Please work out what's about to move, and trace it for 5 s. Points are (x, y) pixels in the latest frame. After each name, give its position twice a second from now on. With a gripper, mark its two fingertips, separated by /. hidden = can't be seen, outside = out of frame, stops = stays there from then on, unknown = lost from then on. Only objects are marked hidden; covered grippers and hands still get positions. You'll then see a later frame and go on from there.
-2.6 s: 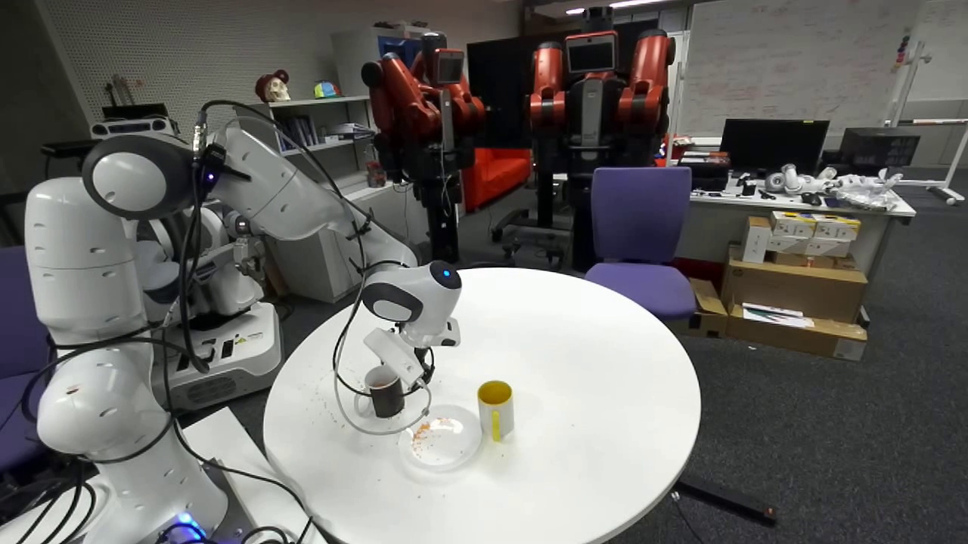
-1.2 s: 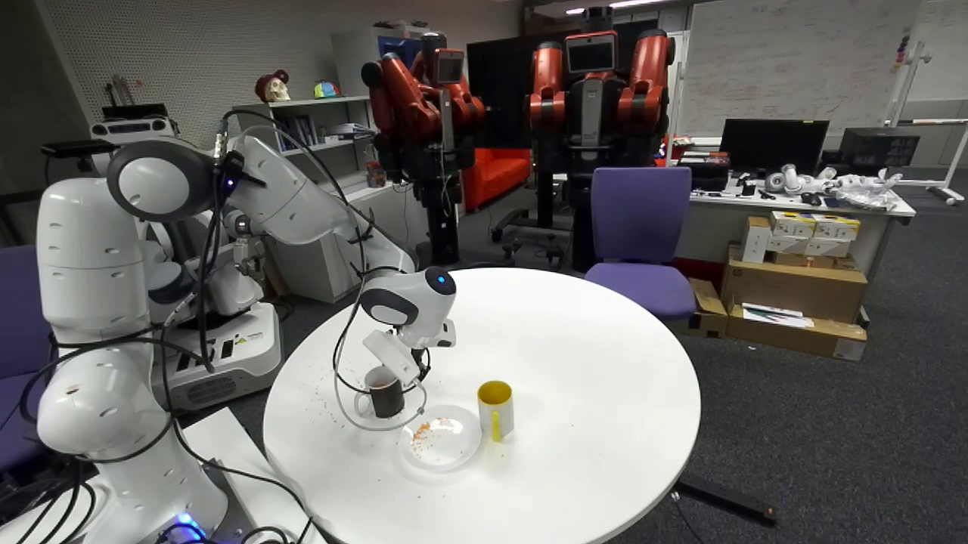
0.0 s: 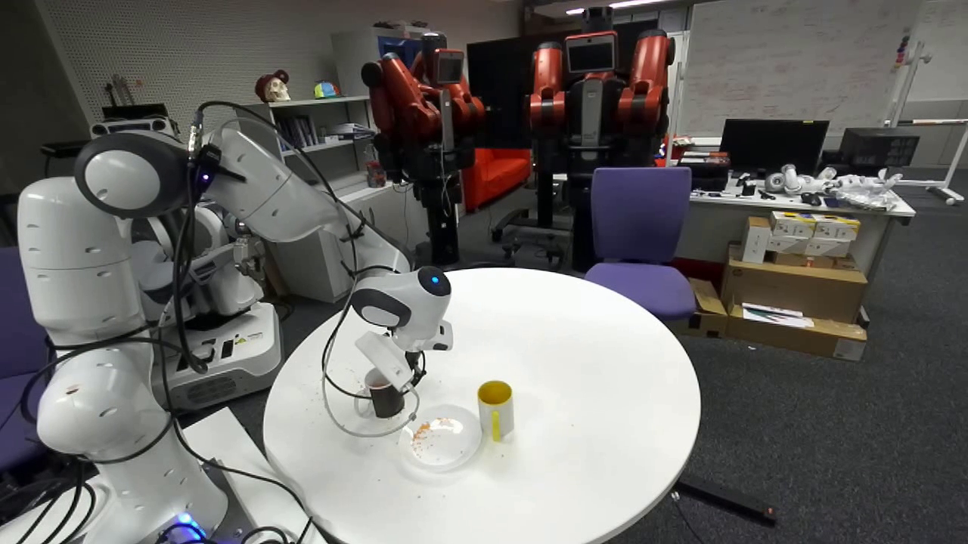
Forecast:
gripper: (401, 387)/(385, 371) (398, 388)/(387, 375) (401, 386)/(388, 373) (401, 384)/(390, 374) (405, 381)/(395, 372) (404, 378)/(395, 370) (403, 378)/(395, 371) (399, 376)/(398, 375) (399, 376)/(398, 375) (400, 365)/(399, 365) (394, 357)/(393, 356)

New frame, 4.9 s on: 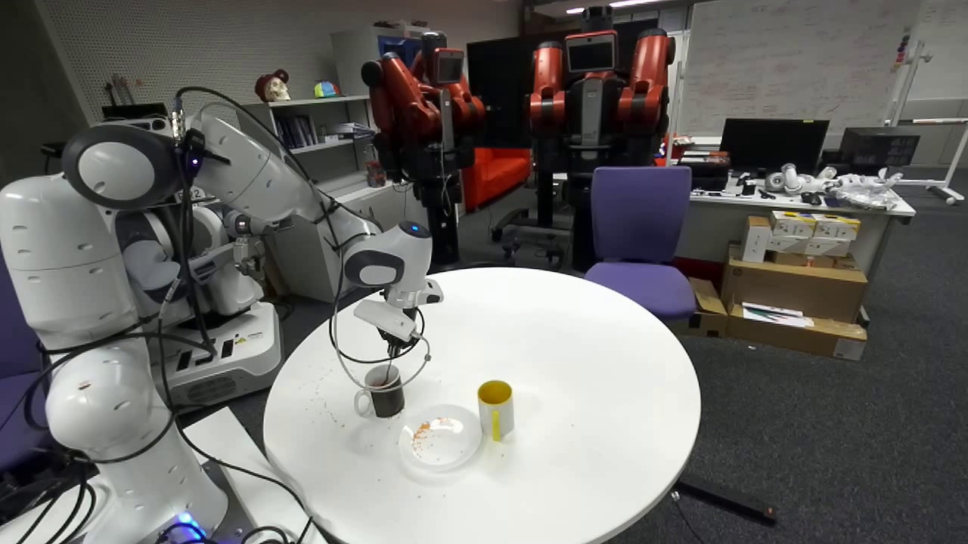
black and white mug: (383, 391) (382, 392) (381, 394) (381, 394) (381, 394) (382, 394) (389, 389) (401, 380) (414, 372) (425, 362) (430, 357)
metal spoon: (389, 373) (387, 371) (385, 369) (384, 367) (383, 367) (387, 367) (395, 364) (407, 355) (419, 345) (429, 339) (434, 334)
gripper: (394, 357)/(393, 357) (386, 352)/(385, 352) (384, 351)/(383, 351) (385, 346)/(384, 346) (384, 348)/(383, 349) (388, 349)/(387, 349) (393, 350)/(392, 350) (406, 337)/(404, 337) (418, 329)/(417, 329) (428, 324)/(427, 324) (432, 318)/(431, 318)

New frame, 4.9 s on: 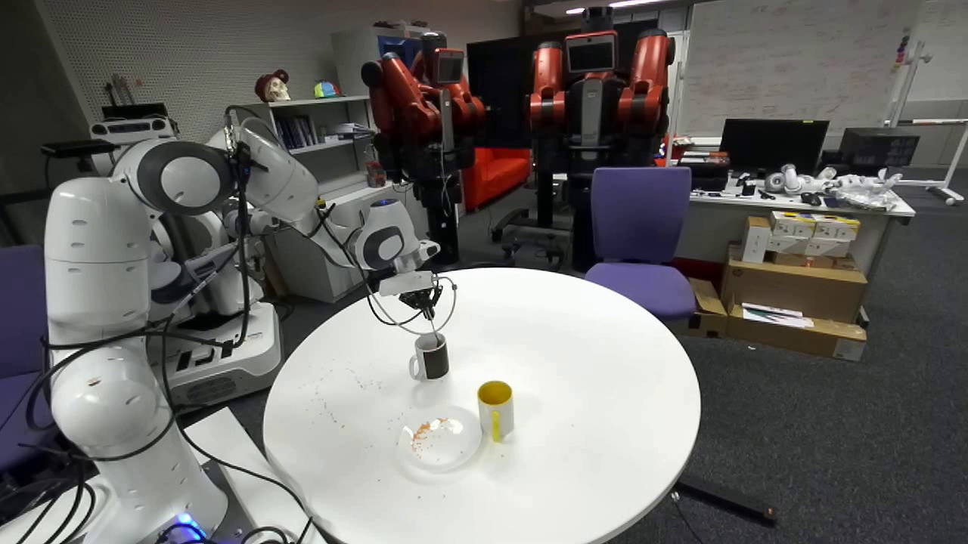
gripper: (432, 318)/(431, 318) (431, 320)/(430, 320) (431, 320)/(430, 321) (423, 317)/(422, 317) (424, 321)/(423, 322) (428, 322)/(427, 322) (428, 332)/(427, 332) (437, 332)/(436, 332) (443, 329)/(442, 329) (438, 330)/(437, 330) (438, 341)/(437, 341)

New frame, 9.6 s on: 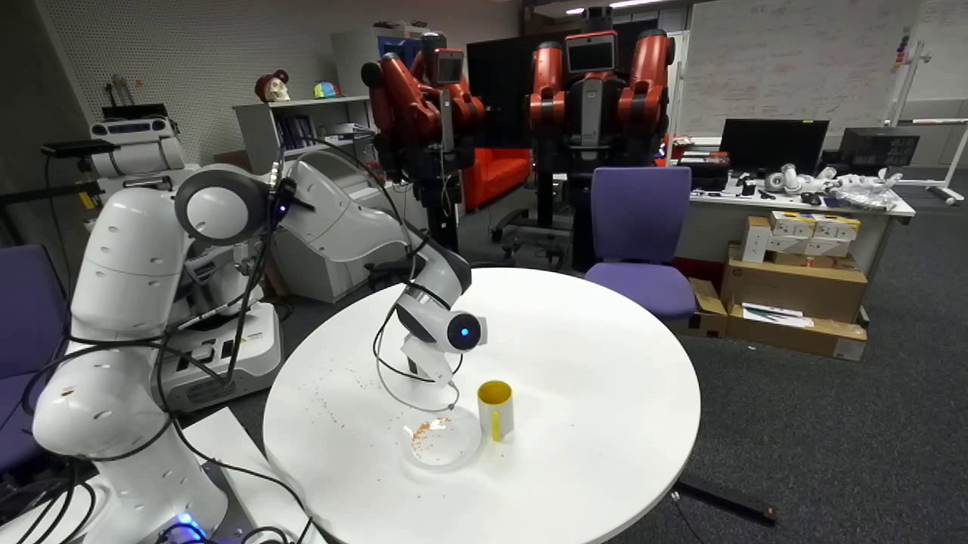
gripper: (437, 336)/(436, 336) (436, 336)/(435, 335) (433, 336)/(433, 336) (432, 334)/(432, 333) (434, 337)/(433, 336) (436, 338)/(436, 337) (439, 333)/(439, 332) (438, 328)/(438, 327) (439, 327)/(438, 326) (441, 321)/(440, 320) (440, 317)/(439, 316)

